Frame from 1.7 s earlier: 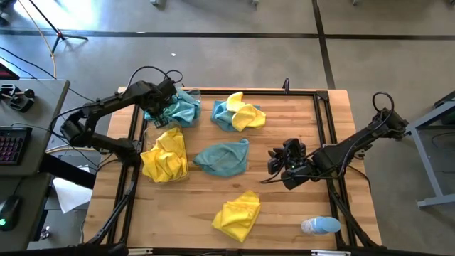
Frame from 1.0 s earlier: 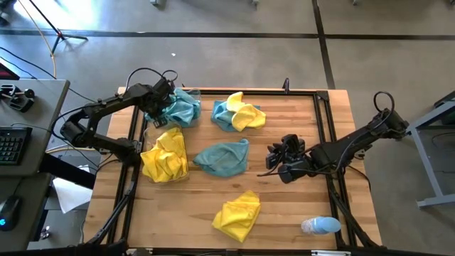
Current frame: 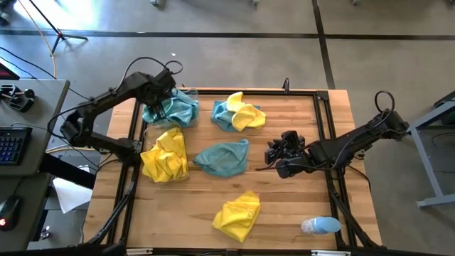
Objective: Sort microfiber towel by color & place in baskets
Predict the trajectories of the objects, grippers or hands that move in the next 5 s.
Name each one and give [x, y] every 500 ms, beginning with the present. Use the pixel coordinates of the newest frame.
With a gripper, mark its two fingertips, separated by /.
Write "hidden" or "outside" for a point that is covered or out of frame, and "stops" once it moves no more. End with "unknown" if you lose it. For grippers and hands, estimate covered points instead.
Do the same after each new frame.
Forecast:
bright yellow towel: [238, 216] [238, 216] [238, 216] [238, 216] [238, 216] [238, 216] [238, 216] [238, 216] [235, 213] [232, 210] [213, 189]
robot's left gripper: [152, 101]/[155, 107] [177, 110]/[181, 115] [197, 130]/[201, 134] [216, 159]/[220, 163] [221, 182]/[226, 186] [223, 198]/[227, 203] [241, 211]/[245, 215] [238, 213]/[242, 217] [236, 221]/[237, 222] [233, 199]/[233, 199] [209, 172]/[209, 172]
robot's right gripper: [269, 143]/[273, 141] [269, 142]/[273, 140] [268, 149]/[273, 146] [269, 153]/[273, 150] [272, 167]/[276, 163] [276, 178]/[280, 175] [279, 182]/[283, 178] [283, 181]/[287, 177] [284, 179]/[287, 175] stops

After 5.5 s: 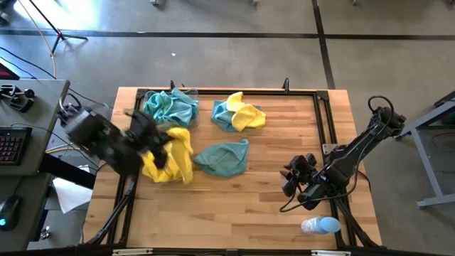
bright yellow towel: [178, 153] [161, 122] [163, 133] [165, 144] [165, 150] [166, 153] stops
robot's left gripper: [176, 136]/[176, 136] [145, 103]/[145, 103] [136, 114]/[136, 114] [153, 134]/[153, 134] [166, 148]/[166, 148] [167, 148]/[168, 149] [171, 149]/[175, 154] [170, 142]/[173, 148] [153, 143]/[156, 150] [158, 152]/[160, 158] [160, 153]/[161, 159]
robot's right gripper: [280, 171]/[284, 167] [277, 162]/[282, 159] [273, 150]/[278, 148] stops

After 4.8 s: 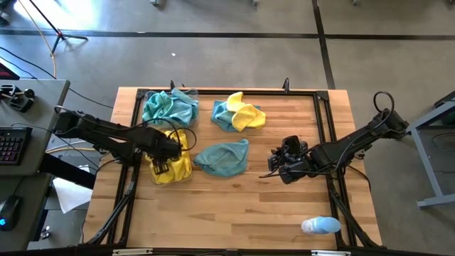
teal towel: [223, 158] [223, 158] [223, 158] [223, 158] [223, 158] [223, 158] [223, 158] [223, 158] [226, 158] [236, 154] [256, 129]
robot's left gripper: [159, 152]/[161, 158] [162, 154]/[163, 160] [161, 154]/[162, 160] [162, 151]/[163, 158] [167, 145]/[169, 152] [187, 147]/[188, 154] [187, 145]/[188, 152] [181, 138]/[182, 144] [181, 137]/[182, 143] [193, 134]/[194, 140] [220, 120]/[222, 127]
robot's right gripper: [272, 150]/[277, 149] [268, 156]/[273, 154] [266, 157]/[271, 155] [267, 157]/[271, 155] [266, 158]/[271, 156] [260, 154]/[264, 152] [239, 143]/[243, 140] [230, 144]/[234, 140] [239, 158]/[243, 154] [247, 153]/[247, 153] [265, 126]/[265, 126]

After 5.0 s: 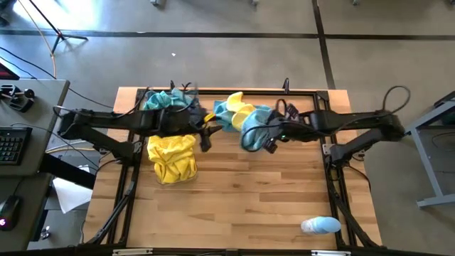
teal towel: [256, 129] [252, 131] [242, 135] [235, 134] [232, 135] [209, 115] [183, 89] [185, 95] [183, 103] stops
robot's left gripper: [220, 120]/[222, 127] [239, 115]/[242, 122] [239, 112]/[244, 123] [247, 125]/[252, 136] [250, 133]/[251, 137] [224, 114]/[224, 115] [190, 87]/[190, 87] [191, 97]/[191, 97] [184, 113]/[184, 113] [184, 114]/[186, 116] [179, 103]/[183, 108]
robot's right gripper: [265, 126]/[265, 126] [265, 134]/[265, 134] [255, 131]/[255, 131] [247, 125]/[247, 125] [250, 127]/[250, 126] [251, 129]/[254, 122] [252, 120]/[256, 114] [250, 120]/[255, 115] stops

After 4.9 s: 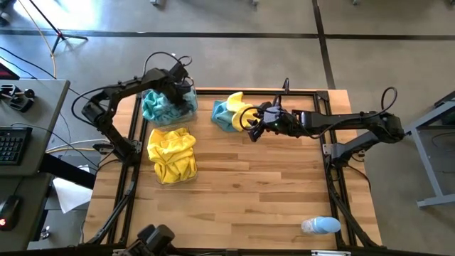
robot's left gripper: [180, 104]/[184, 108] [177, 100]/[181, 104] [170, 91]/[174, 96] [177, 91]/[180, 97] [181, 104]/[185, 108] [180, 103]/[184, 107] [174, 92]/[179, 96] [191, 97]/[194, 101] [208, 101]/[209, 109] [210, 103]/[212, 111] [213, 108]/[215, 115]
robot's right gripper: [248, 120]/[253, 116] [248, 120]/[253, 116] [248, 120]/[253, 116] [249, 120]/[254, 115] [249, 118]/[255, 114] [251, 115]/[256, 111] [252, 113]/[257, 108] [247, 111]/[252, 107] [241, 121]/[246, 116] [244, 118]/[244, 118] [250, 113]/[250, 113]

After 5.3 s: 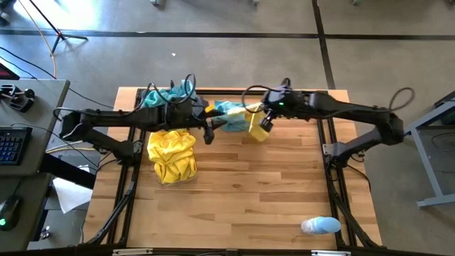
pale yellow towel: [255, 119] [258, 132] [249, 136] [245, 135] [223, 140] [186, 149] [173, 152] [177, 151] stops
robot's left gripper: [224, 114]/[226, 121] [249, 109]/[252, 117] [259, 120]/[260, 128] [251, 127]/[252, 130] [233, 122]/[233, 122] [199, 140]/[199, 140] [184, 146]/[184, 146] [187, 152]/[187, 152] [181, 160]/[181, 160] [179, 158]/[183, 160] [177, 152]/[180, 156]
robot's right gripper: [260, 108]/[260, 108] [262, 117]/[262, 117] [257, 123]/[257, 123] [259, 124]/[259, 124] [262, 128]/[263, 124] [262, 135]/[266, 128] [261, 135]/[264, 128] [260, 135]/[264, 128] [260, 132]/[264, 125] [259, 127]/[263, 121] [259, 127]/[263, 121]

